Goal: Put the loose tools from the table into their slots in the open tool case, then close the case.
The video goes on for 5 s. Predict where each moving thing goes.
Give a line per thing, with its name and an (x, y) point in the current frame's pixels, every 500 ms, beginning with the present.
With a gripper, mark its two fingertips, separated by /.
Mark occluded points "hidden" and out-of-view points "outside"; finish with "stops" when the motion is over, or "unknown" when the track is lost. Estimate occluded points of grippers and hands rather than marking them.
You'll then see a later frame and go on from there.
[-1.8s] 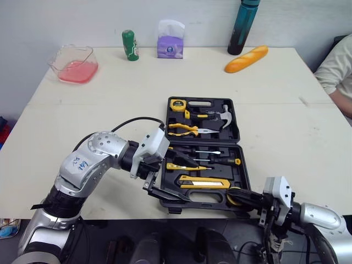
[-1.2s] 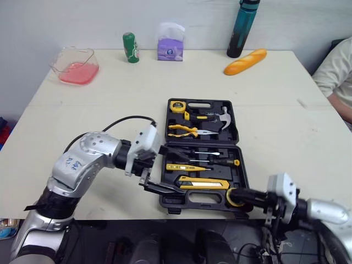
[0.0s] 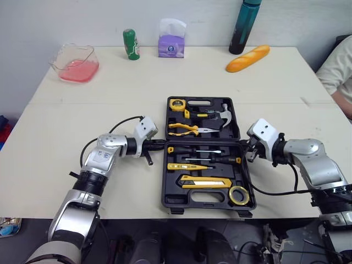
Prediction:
black plastic tool case: (206, 155) (205, 155) (206, 154) (210, 152) (212, 137) (206, 114) (195, 146) (191, 157) (194, 155) (199, 153) (213, 156)
yellow tape roll: (239, 195) (238, 195) (239, 195) (246, 193) (249, 179) (231, 171) hidden hidden hidden hidden hidden
left gripper: (167, 146)/(167, 142) (158, 138)/(145, 129) (169, 133)/(163, 129) (173, 130)/(171, 129) (177, 119)/(173, 118) (166, 108)/(164, 106) (124, 155)/(119, 145) (111, 154)/(107, 146) (135, 132)/(133, 129) (162, 127)/(161, 125) (160, 152)/(159, 150)
right gripper: (238, 144)/(239, 142) (244, 135)/(260, 119) (236, 131)/(242, 125) (234, 127)/(236, 125) (237, 114)/(239, 112) (240, 107)/(243, 104) (264, 168)/(272, 148) (265, 199)/(268, 183) (243, 197)/(244, 190) (228, 188)/(229, 185) (256, 174)/(257, 171)

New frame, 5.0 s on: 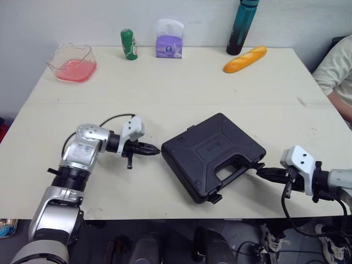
black plastic tool case: (213, 156) (212, 156) (212, 156) (211, 156) (209, 157) (208, 158) (211, 161) (212, 161) (211, 162) (210, 162) (208, 163)
left gripper: (160, 152)/(159, 150) (182, 143)/(182, 140) (216, 147)/(217, 144) (243, 150)/(245, 147) (242, 150)/(244, 147) (242, 151)/(243, 148) (244, 155)/(245, 153) (243, 155)/(244, 153) (242, 155)/(244, 153) (240, 156)/(241, 153) (225, 159)/(227, 156)
right gripper: (256, 174)/(257, 171) (262, 178)/(263, 175) (258, 172)/(258, 170) (253, 167)/(254, 165) (251, 165)/(251, 162) (248, 160)/(249, 157) (241, 143)/(241, 140) (249, 160)/(250, 157) (255, 170)/(256, 167) (250, 159)/(250, 156) (250, 173)/(251, 170)

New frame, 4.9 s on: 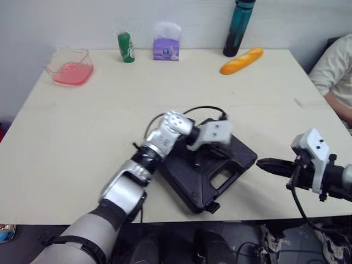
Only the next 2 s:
left gripper: (230, 157)/(232, 155) (210, 174)/(213, 171) (200, 194)/(203, 191) (197, 187)/(199, 183) (193, 168)/(194, 160)
right gripper: (256, 164)/(257, 161) (233, 199)/(233, 195) (220, 213)/(221, 210) (216, 200)/(218, 196) (247, 193)/(250, 182)

